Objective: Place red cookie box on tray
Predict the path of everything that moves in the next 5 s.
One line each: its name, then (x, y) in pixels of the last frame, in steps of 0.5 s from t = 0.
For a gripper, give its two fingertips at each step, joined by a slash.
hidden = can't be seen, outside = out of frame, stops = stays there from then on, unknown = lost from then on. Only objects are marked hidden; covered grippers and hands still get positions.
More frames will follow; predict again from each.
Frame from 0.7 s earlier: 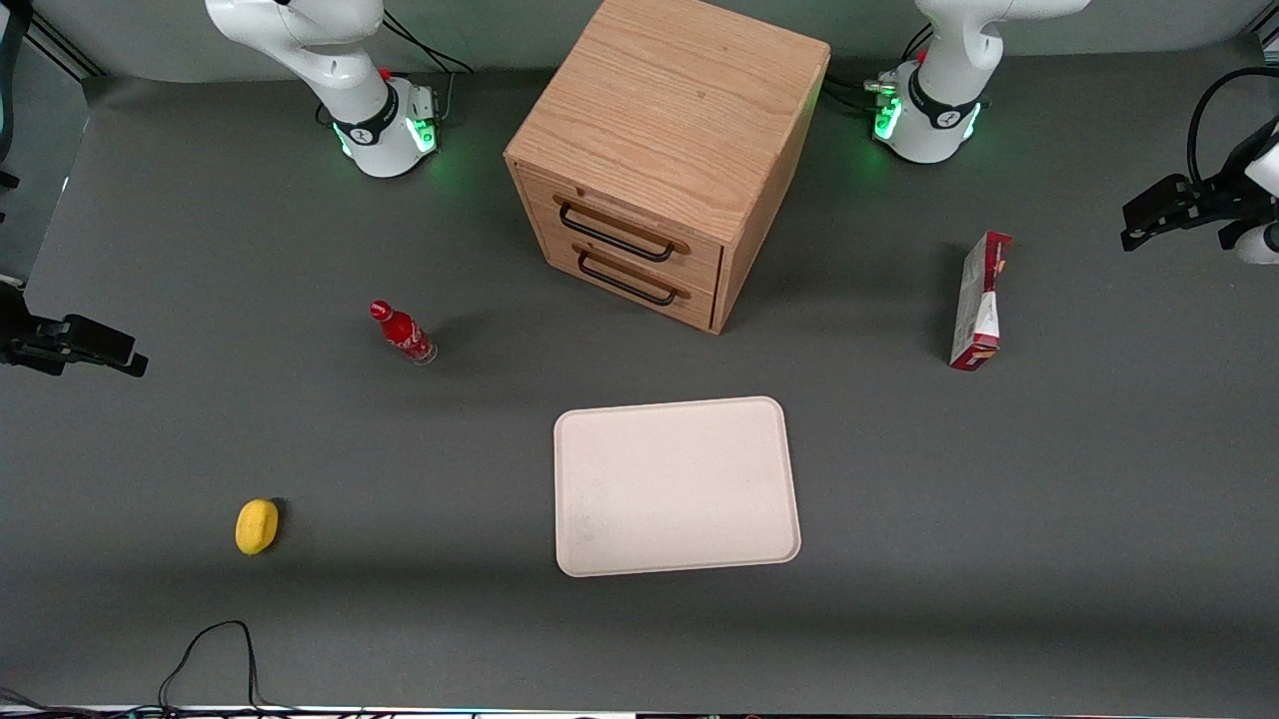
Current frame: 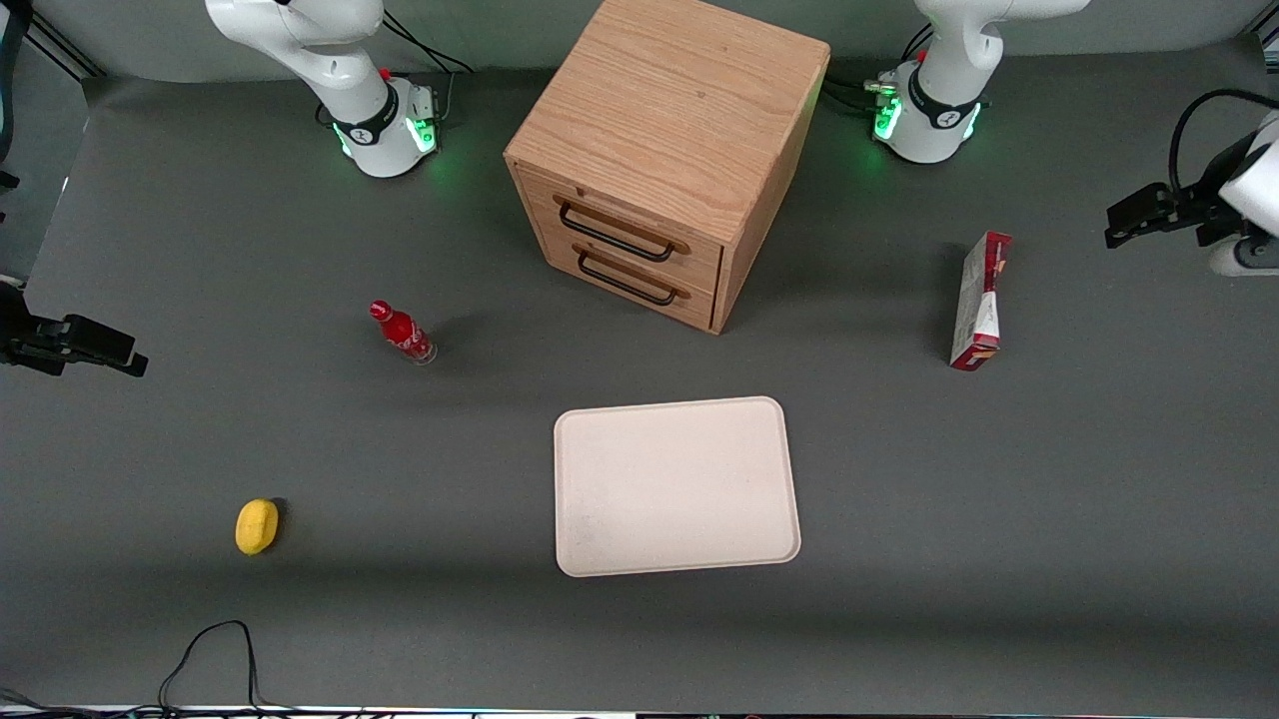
red cookie box: (979, 302) (979, 302) (979, 302) (979, 302) (978, 301) (990, 300) (1024, 298) (1015, 308) (905, 354) (785, 422) (766, 468)
gripper: (1111, 240)/(1195, 238) (1045, 272)/(1113, 269) (985, 283)/(1043, 282) (960, 288)/(1014, 289) (964, 291)/(995, 292) (984, 292)/(986, 292) (1026, 294)/(1028, 294) (1042, 294)/(1044, 294) (888, 340)/(890, 341) (769, 420)/(771, 420) (760, 466)/(762, 466)

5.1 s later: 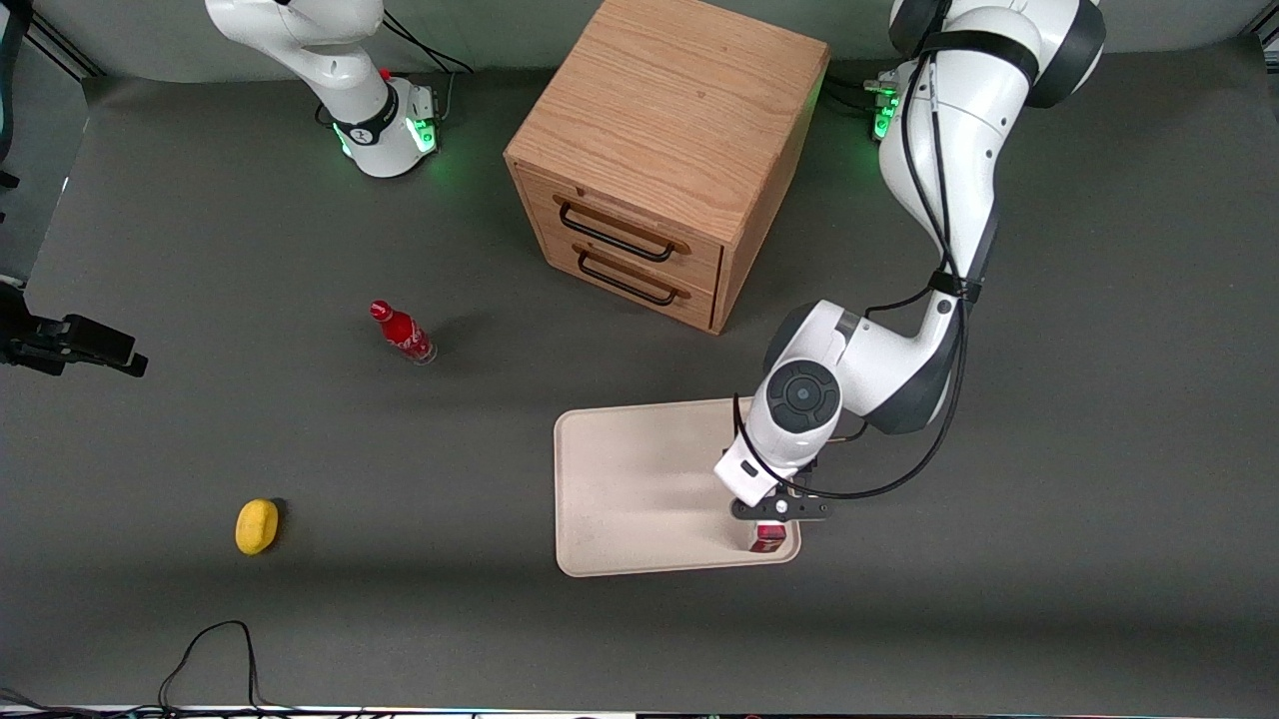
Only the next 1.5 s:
gripper: (766, 471)/(767, 471) (741, 479)/(785, 479) (830, 480)/(899, 475) (1025, 360)/(1105, 351)

